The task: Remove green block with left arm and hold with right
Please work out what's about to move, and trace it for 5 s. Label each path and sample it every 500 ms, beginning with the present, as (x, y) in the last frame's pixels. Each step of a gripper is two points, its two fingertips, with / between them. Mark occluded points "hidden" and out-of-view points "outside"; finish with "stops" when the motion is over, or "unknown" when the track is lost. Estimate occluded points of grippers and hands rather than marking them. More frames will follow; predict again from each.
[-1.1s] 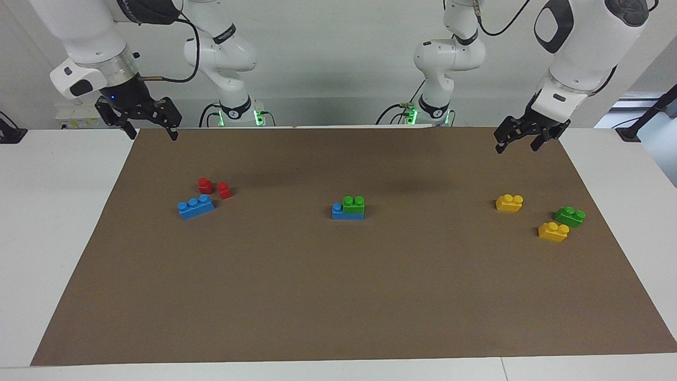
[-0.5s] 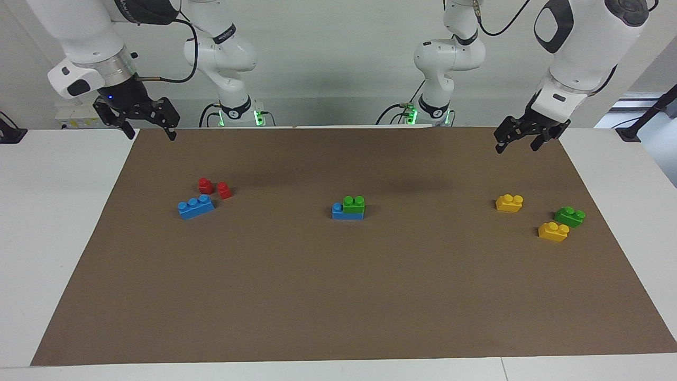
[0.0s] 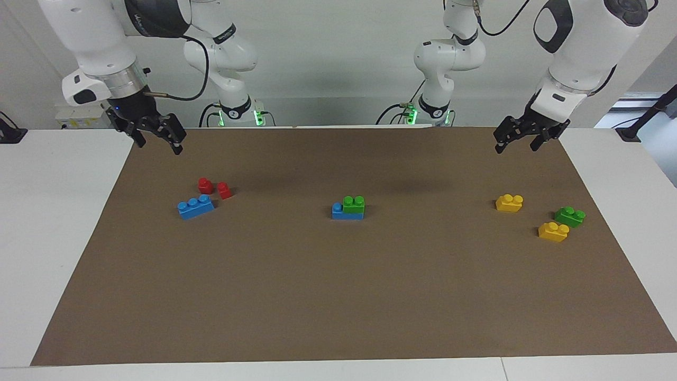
robot's left gripper: (501, 150)/(533, 148) (485, 155)/(513, 146) (447, 163)/(463, 144) (408, 175)/(408, 151) (382, 191)/(376, 167) (369, 198)/(362, 175) (369, 206)/(361, 184) (367, 215)/(359, 192) (366, 217)/(357, 195) (359, 214)/(356, 204) (359, 212)/(356, 204)
robot's right gripper: (143, 145)/(178, 152) (207, 160)/(227, 175) (267, 174)/(274, 197) (298, 188)/(300, 212) (316, 197)/(317, 222) (329, 204)/(330, 227) (336, 208)/(337, 231) (337, 216)/(338, 229) stops

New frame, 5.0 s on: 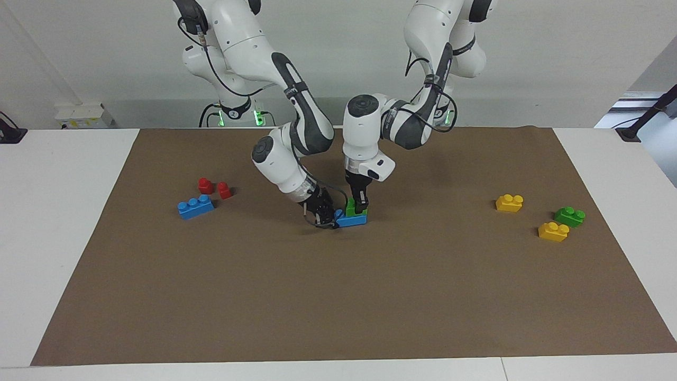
green block: (357, 208) (386, 190) (453, 196) (498, 207) (512, 224) (515, 237) stops
long blue block: (350, 218) (343, 218) (280, 212) (228, 219) (225, 225) stops
robot's left gripper: (359, 213)/(356, 205) (389, 196)/(386, 188) (460, 204)/(458, 195) (510, 212)/(510, 203) (520, 231)/(520, 222) (518, 246)/(519, 237) (519, 252)/(520, 239) (522, 257)/(527, 235) (524, 254)/(531, 232) (529, 210)/(551, 196) (527, 164)/(556, 157)
robot's right gripper: (337, 219)/(337, 228) (332, 221)/(332, 230) (264, 211)/(262, 221) (211, 223)/(209, 232) (215, 229)/(214, 239) (215, 225)/(213, 242) (199, 201)/(202, 226) (166, 158)/(189, 172) (140, 143)/(176, 146) stops

